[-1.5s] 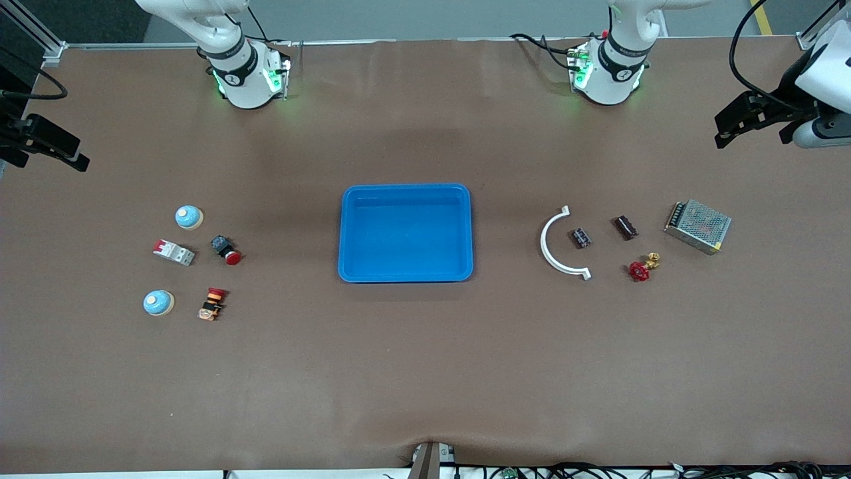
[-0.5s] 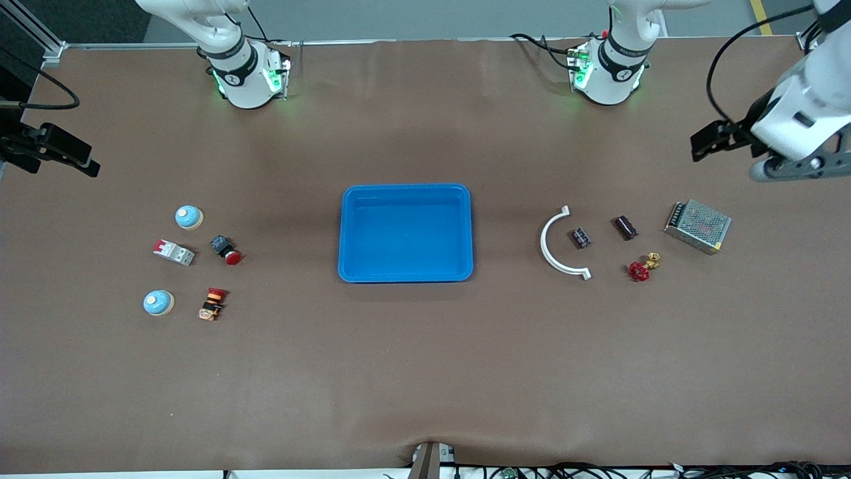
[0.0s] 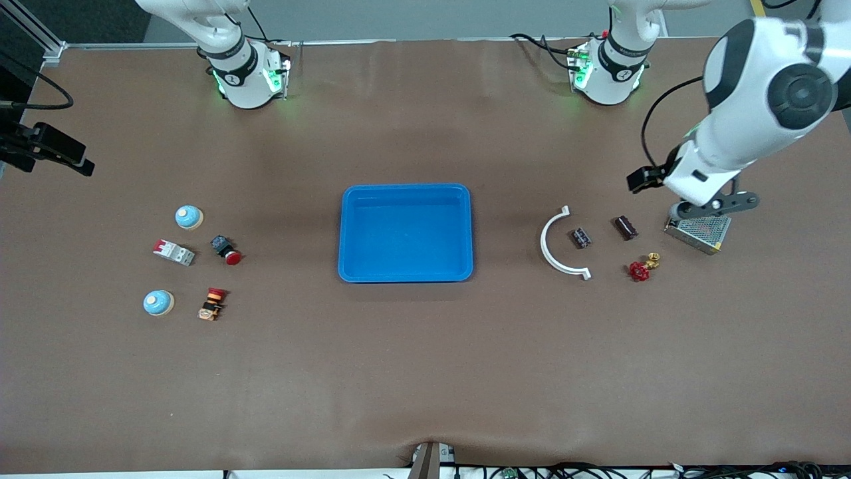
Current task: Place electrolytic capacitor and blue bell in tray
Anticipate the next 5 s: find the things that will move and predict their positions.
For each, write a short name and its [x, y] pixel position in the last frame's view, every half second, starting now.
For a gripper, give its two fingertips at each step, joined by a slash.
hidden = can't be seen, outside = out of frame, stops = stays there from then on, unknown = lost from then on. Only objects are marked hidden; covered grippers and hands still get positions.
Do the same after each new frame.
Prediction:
light blue bell: [158, 302] [158, 302] [158, 302] [158, 302] [158, 302] [158, 302] [158, 302] [161, 299] [164, 296] [223, 275] [297, 250]
short black electrolytic capacitor: [581, 238] [581, 238] [581, 238] [581, 238] [581, 238] [578, 238] [527, 228] hidden hidden hidden hidden
robot's left gripper: [634, 190]/[678, 183] [599, 212]/[633, 201] [575, 231]/[596, 221] [568, 237]/[584, 229] [570, 237]/[579, 232] [569, 244]/[579, 238] [515, 231]/[525, 224] [461, 223]/[471, 215] [435, 219]/[443, 211] [430, 225]/[443, 210] [473, 252]/[496, 223]
robot's right gripper: [36, 168]/[91, 171] [38, 167]/[91, 171] [99, 208]/[143, 213] [128, 254]/[165, 261] [119, 296]/[154, 303] [136, 307]/[169, 313] [143, 307]/[176, 311] [143, 302]/[175, 306] [152, 299]/[175, 302] [203, 276]/[224, 286] [306, 253]/[324, 268]

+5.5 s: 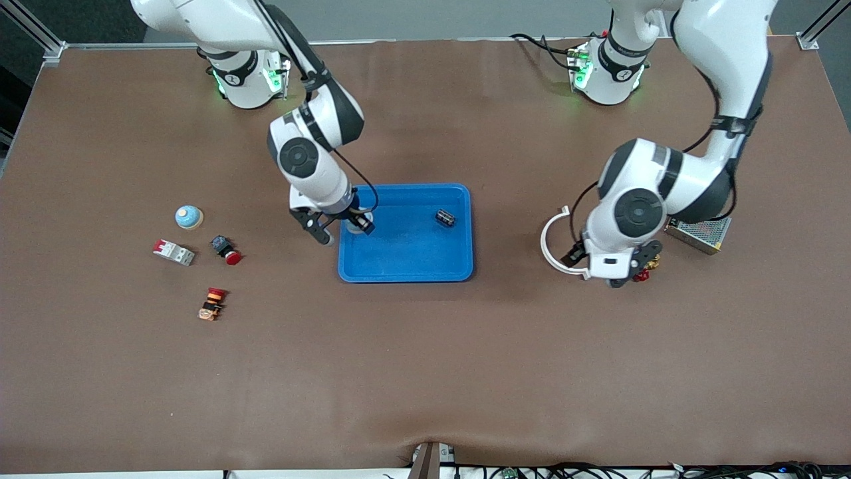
light blue bell: [359, 222] [375, 209] [372, 216] stops
long dark electrolytic capacitor: hidden [625, 228] [625, 228] [625, 228] [625, 228] [622, 241] [601, 253] [546, 264] hidden hidden [443, 250]
robot's left gripper: [571, 257]/[599, 231] [611, 250]/[638, 228] [612, 243]/[638, 222] [610, 240]/[631, 223] [615, 237]/[623, 230] [613, 252]/[622, 245] [595, 262]/[604, 255] [540, 272]/[548, 263] [477, 262]/[483, 252] [450, 250]/[455, 240] [437, 253]/[442, 243]
robot's right gripper: [352, 214]/[368, 228] [370, 199]/[385, 213] [365, 208]/[380, 222] [363, 209]/[380, 226] [358, 189]/[384, 212] [272, 213]/[310, 221] [190, 228]/[230, 221] [173, 223]/[209, 213] [147, 218]/[182, 208] [153, 214]/[186, 206] [161, 214]/[194, 207]

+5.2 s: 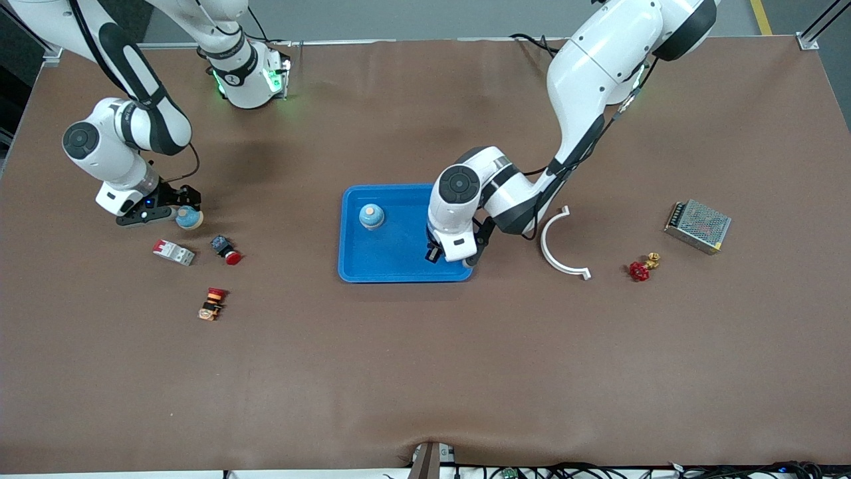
light blue bell: [189, 217] [189, 217] [195, 213] [231, 207] [285, 201] [322, 216] [351, 238] [366, 250] stops
robot's left gripper: [435, 254]/[440, 244] [432, 265]/[443, 244] [462, 290]/[481, 257] [549, 295]/[579, 264] [636, 267]/[680, 242] [682, 223]/[735, 206] [718, 191]/[776, 181] [729, 184]/[787, 176] [733, 178]/[791, 170] [731, 173]/[790, 165] [724, 173]/[783, 166]
robot's right gripper: [163, 215]/[196, 209] [169, 218]/[201, 211] [180, 214]/[203, 211] [222, 198]/[243, 202] [281, 190]/[301, 200] [324, 207]/[342, 222] [351, 229]/[368, 244] [362, 239]/[378, 254] [364, 242]/[380, 257] [360, 238]/[383, 260] [334, 232]/[365, 252]

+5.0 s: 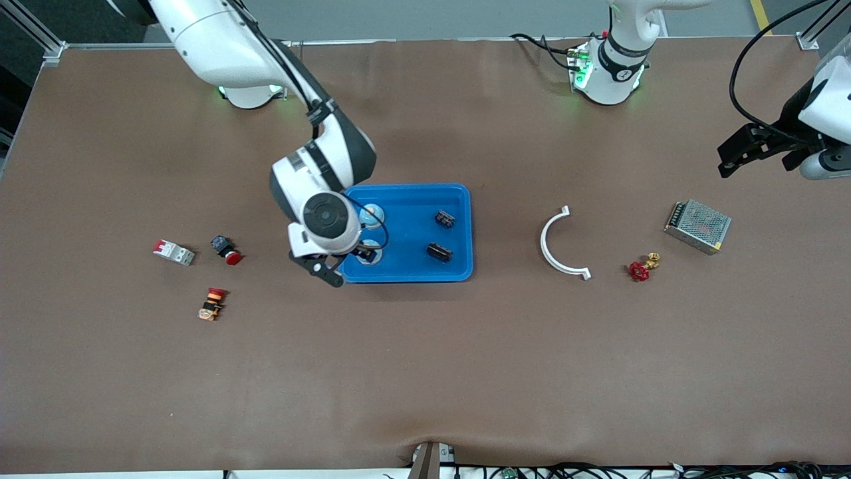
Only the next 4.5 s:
robot's left gripper: [724, 173]/[782, 166] [723, 173]/[781, 166] [722, 172]/[780, 165] [716, 168]/[774, 161] [716, 163]/[775, 157] [717, 159]/[776, 153] [717, 158]/[776, 152] [708, 157]/[764, 153] stops
robot's right gripper: [331, 233]/[363, 252] [257, 254]/[294, 265] [188, 253]/[230, 259] [118, 224]/[166, 228] [58, 186]/[114, 190] [18, 180]/[71, 188] [7, 166]/[62, 175] [22, 170]/[74, 177] [70, 168]/[117, 174] [76, 167]/[124, 173]

